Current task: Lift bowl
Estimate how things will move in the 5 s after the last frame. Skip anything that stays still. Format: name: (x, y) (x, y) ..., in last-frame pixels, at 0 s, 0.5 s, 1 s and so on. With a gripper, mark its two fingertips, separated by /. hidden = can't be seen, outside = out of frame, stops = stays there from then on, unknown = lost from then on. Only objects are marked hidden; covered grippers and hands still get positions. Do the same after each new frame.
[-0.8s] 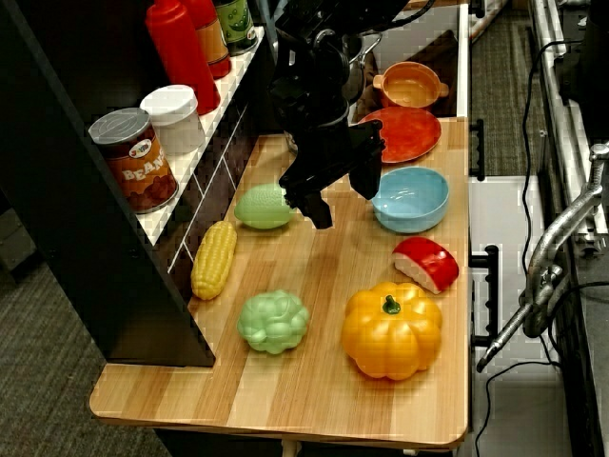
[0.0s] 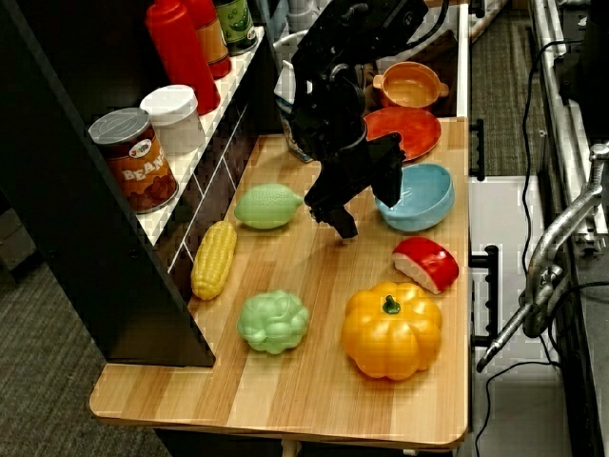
light blue bowl: (415, 197) (419, 189) (420, 189) (420, 188) (420, 181) (417, 168) (406, 133) (394, 98) (389, 83) (385, 73) (381, 63)
black robot gripper: (349, 235)/(391, 205) (365, 242)/(398, 208) (376, 232)/(398, 210) (383, 218)/(396, 210) (381, 207)/(395, 198) (377, 190)/(390, 181) (363, 154)/(377, 145) (348, 118)/(363, 109) (342, 103)/(358, 94) (338, 93)/(354, 85) (335, 84)/(350, 75)

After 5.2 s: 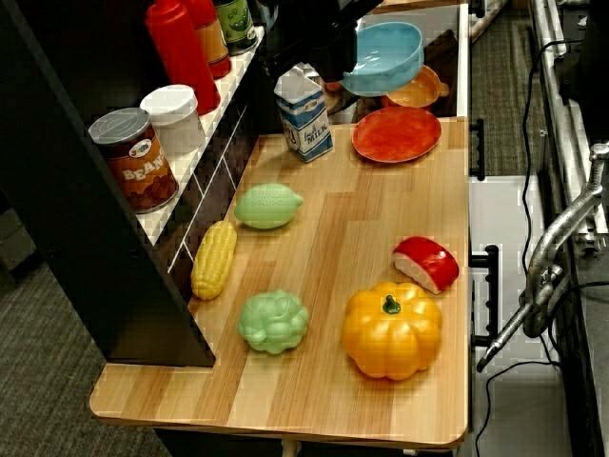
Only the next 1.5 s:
light blue bowl: (380, 59) (378, 55) (376, 50) (374, 47)
black robot gripper: (333, 80)/(348, 71) (331, 75)/(346, 66) (328, 70)/(344, 61) (326, 67)/(342, 57)

